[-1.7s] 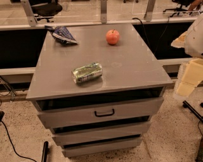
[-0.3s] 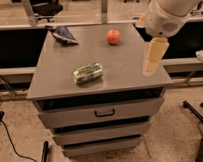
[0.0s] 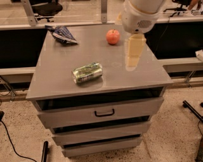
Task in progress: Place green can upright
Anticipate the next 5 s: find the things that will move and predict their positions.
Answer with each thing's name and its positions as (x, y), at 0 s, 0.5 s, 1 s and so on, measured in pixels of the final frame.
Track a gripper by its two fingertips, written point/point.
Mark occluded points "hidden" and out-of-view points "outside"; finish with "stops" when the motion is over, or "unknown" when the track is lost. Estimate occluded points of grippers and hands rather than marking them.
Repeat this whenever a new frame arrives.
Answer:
green soda can: (87, 73) (87, 73) (87, 73) (87, 73) (87, 73) (87, 73) (87, 73) (87, 73) (87, 73) (87, 71) (88, 66)
robot gripper: (130, 69)/(117, 23) (109, 72)/(92, 29) (100, 76)/(81, 36) (97, 80)/(76, 42) (94, 84)/(72, 49) (90, 92)/(70, 59) (89, 94)/(69, 62) (89, 92)/(72, 64) (87, 85)/(79, 70) (86, 82)/(79, 67) (86, 75)/(79, 61)

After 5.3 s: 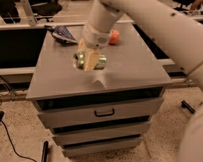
green soda can: (90, 61) (86, 68) (88, 66) (90, 67) (91, 67) (88, 67) (88, 66) (86, 67) (86, 67) (87, 67) (89, 68)
robot gripper: (87, 71)/(80, 56) (82, 76)/(77, 60) (82, 73)/(81, 56) (83, 73)/(83, 56) (83, 73)/(84, 56) (81, 71)/(83, 55) (80, 70)/(83, 55) (79, 69)/(84, 54) (78, 69)/(84, 55) (80, 70)/(86, 55) (82, 73)/(88, 55)

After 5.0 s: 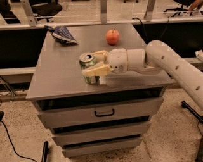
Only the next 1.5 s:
robot gripper: (82, 73)/(88, 55) (90, 81)/(92, 49) (97, 82)/(102, 45) (103, 81)/(108, 43)

